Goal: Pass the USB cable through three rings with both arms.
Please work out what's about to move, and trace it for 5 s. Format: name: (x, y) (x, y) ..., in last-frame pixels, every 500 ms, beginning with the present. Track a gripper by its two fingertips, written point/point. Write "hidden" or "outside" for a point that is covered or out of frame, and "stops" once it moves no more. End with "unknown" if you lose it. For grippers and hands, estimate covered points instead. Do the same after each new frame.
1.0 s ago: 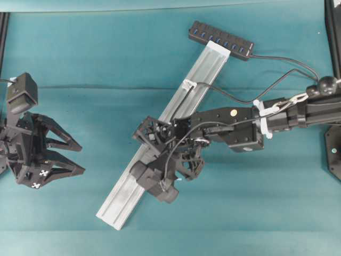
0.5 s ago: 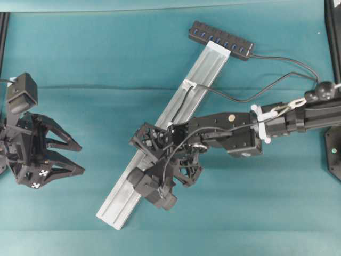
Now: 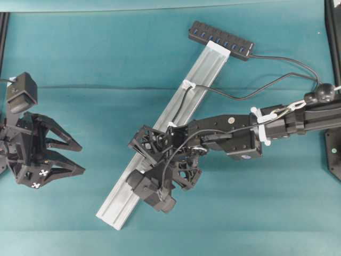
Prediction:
black USB cable: (239, 99) (239, 99) (239, 99) (239, 99) (239, 99) (239, 99) (239, 99) (234, 99) (230, 99) (226, 100) (223, 101)
robot's left gripper: (82, 145)/(85, 171) (114, 156)/(118, 181) (134, 173)/(141, 195) (139, 177)/(147, 199) (142, 186)/(144, 190) (141, 186)/(142, 189) (141, 186)/(141, 189) (138, 186)/(139, 188) (129, 196)/(130, 198) (117, 199)/(118, 202) (108, 197)/(109, 200)
robot's right gripper: (147, 173)/(144, 170) (147, 172)/(144, 169) (147, 171)/(144, 168) (147, 170)/(144, 167) (148, 170)/(144, 167) (148, 171)/(144, 168) (153, 173)/(146, 166) (163, 175)/(139, 151) (157, 153)/(139, 124) (165, 150)/(148, 119) (170, 141)/(157, 108)

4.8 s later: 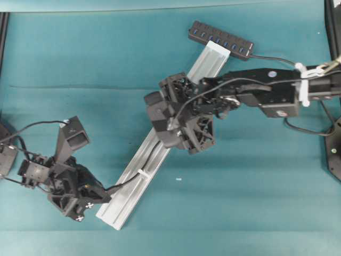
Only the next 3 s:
robot's left gripper: (110, 198)/(110, 200) (107, 197)/(108, 200) (107, 193)/(110, 202) (105, 184)/(111, 208) (107, 146)/(105, 179) (88, 101)/(85, 137) (64, 86)/(59, 126)
robot's right gripper: (169, 142)/(156, 110) (171, 140)/(159, 107) (171, 141)/(160, 107) (169, 140)/(160, 105) (167, 120)/(167, 82) (185, 107)/(191, 69) (239, 94)/(245, 54)

